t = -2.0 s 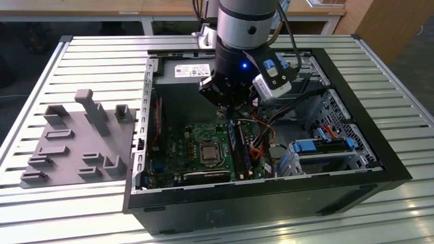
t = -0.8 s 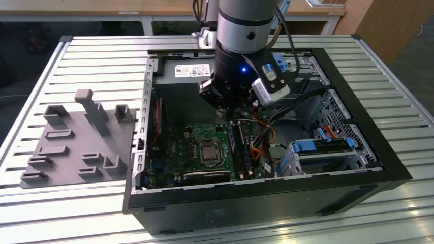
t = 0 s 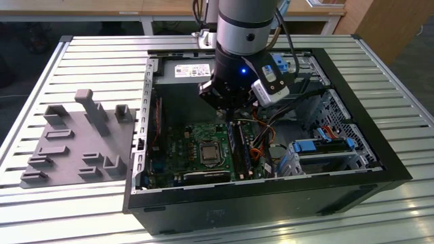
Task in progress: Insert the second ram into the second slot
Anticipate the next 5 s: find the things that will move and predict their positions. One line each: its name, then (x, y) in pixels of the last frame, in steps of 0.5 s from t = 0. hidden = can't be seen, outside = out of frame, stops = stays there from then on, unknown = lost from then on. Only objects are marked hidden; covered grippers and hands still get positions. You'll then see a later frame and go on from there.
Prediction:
RAM stick: (232, 138) (232, 140) (232, 141) (232, 142) (232, 143) (232, 144) stops

